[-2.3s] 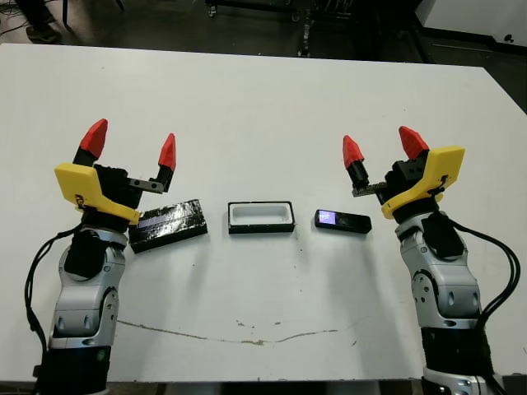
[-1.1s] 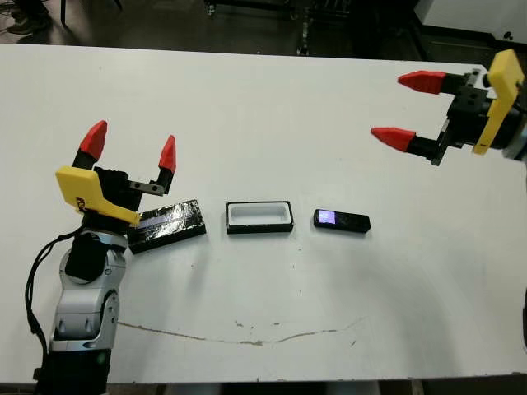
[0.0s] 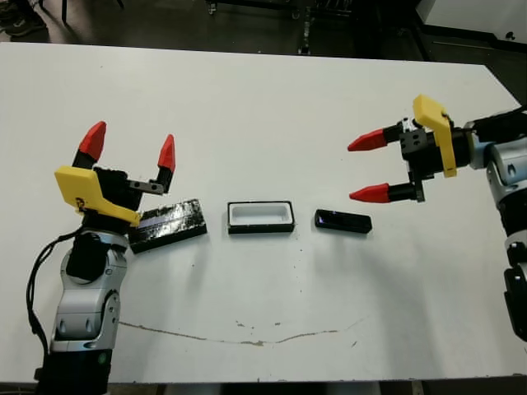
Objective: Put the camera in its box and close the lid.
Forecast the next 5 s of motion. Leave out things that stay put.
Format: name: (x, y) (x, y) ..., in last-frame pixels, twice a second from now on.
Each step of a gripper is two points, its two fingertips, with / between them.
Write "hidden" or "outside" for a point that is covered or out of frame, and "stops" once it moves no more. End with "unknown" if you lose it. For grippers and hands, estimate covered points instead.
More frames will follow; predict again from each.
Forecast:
small black camera: (343, 221) (343, 221) (343, 221) (343, 221) (343, 221) (343, 221) (343, 221) (343, 222) (341, 221) (338, 204) (321, 173)
right gripper: (349, 196)/(348, 149) (348, 213)/(343, 167) (349, 227)/(341, 182) (351, 236)/(342, 192) (350, 241)/(343, 197) (350, 242)/(345, 200) (350, 240)/(347, 204) (351, 236)/(349, 212) (349, 233)/(349, 215) (345, 217)/(347, 201) (328, 187)/(330, 170)

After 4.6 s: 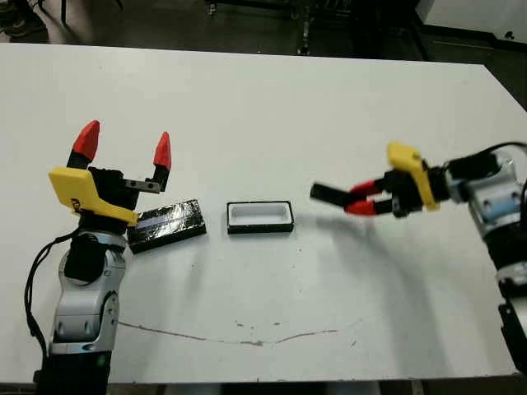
small black camera: (338, 197) (317, 167) (293, 185) (279, 191) (270, 194) (266, 198) (264, 199) (264, 198) (265, 199) (266, 203) (267, 206)
right gripper: (344, 210)/(347, 194) (324, 182)/(326, 164) (303, 196)/(302, 177) (291, 202)/(287, 181) (283, 203)/(278, 182) (280, 207)/(274, 187) (276, 208)/(271, 187) (277, 207)/(272, 186) (279, 207)/(274, 186) (280, 211)/(274, 190) (281, 214)/(275, 193)

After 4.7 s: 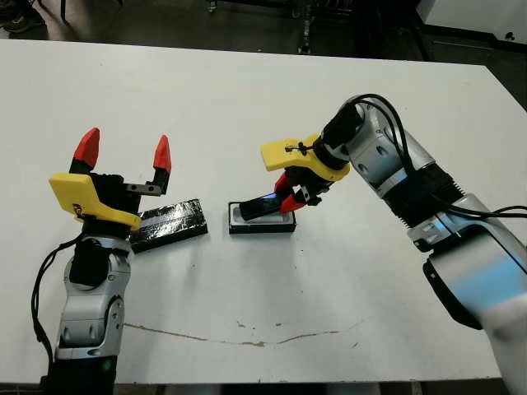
small black camera: (266, 205) (267, 207) (266, 209) (263, 210) (260, 211) (258, 211) (258, 211) (258, 212) stops
right gripper: (280, 212)/(274, 192) (281, 214)/(275, 194) (280, 216)/(274, 195) (277, 217)/(271, 196) (274, 218)/(268, 196) (272, 218)/(266, 197) (271, 219)/(264, 197) (271, 223)/(261, 199) (271, 234)/(254, 202) (270, 246)/(247, 205) (268, 237)/(241, 193)

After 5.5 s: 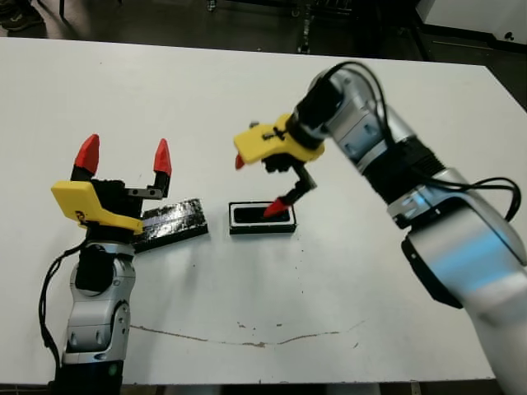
left gripper: (96, 134)/(163, 139) (92, 133)/(160, 137) (84, 120)/(155, 135) (97, 103)/(154, 149) (135, 110)/(158, 177) (173, 147)/(177, 201) (176, 172)/(179, 219) (179, 187)/(184, 235) (176, 192)/(184, 238) (175, 200)/(183, 245) (175, 202)/(181, 248)
right gripper: (263, 216)/(236, 170) (268, 137)/(263, 75) (316, 108)/(334, 79) (357, 111)/(367, 103) (369, 118)/(372, 114) (369, 121)/(372, 117) (369, 123)/(372, 118) (369, 125)/(372, 121) stops

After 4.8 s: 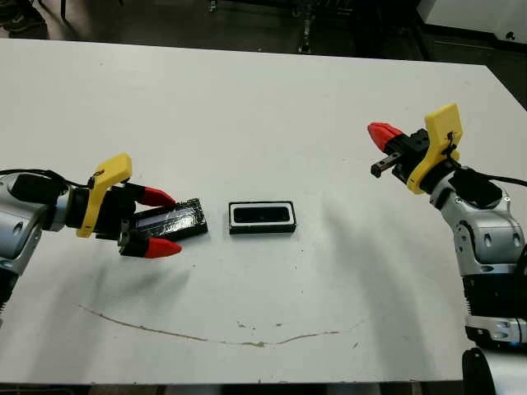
glossy black box lid: (167, 225) (166, 223) (167, 226) (167, 226) (167, 226) (167, 226) (167, 226) (167, 226) (167, 225) (165, 223) (159, 215)
left gripper: (175, 204)/(182, 249) (174, 201)/(180, 248) (178, 201)/(184, 249) (181, 196)/(188, 246) (171, 188)/(183, 238) (168, 193)/(179, 242) (163, 200)/(174, 247) (161, 200)/(173, 245) (160, 203)/(173, 242) (159, 205)/(172, 239) (153, 201)/(167, 230)

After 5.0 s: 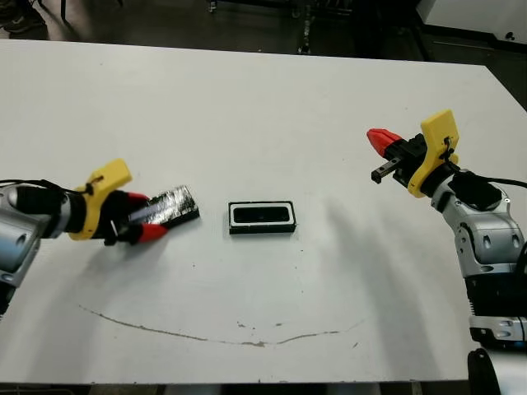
glossy black box lid: (159, 215) (155, 161) (192, 188) (211, 195) (214, 197) (216, 202) (223, 206) (229, 210) (234, 211) (238, 211) (242, 210)
left gripper: (153, 201)/(167, 230) (142, 149)/(164, 178) (184, 174)/(198, 204) (203, 182)/(216, 209) (207, 185)/(219, 212) (210, 189)/(221, 217) (216, 193)/(227, 221) (223, 196)/(233, 226) (230, 199)/(241, 230) (234, 200)/(246, 232) (238, 199)/(250, 232)
right gripper: (366, 132)/(370, 129) (366, 134)/(370, 131) (366, 137)/(370, 133) (365, 135)/(369, 132) (365, 136)/(368, 132) (364, 138)/(367, 134) (363, 139)/(366, 136) (363, 141)/(366, 137) stops

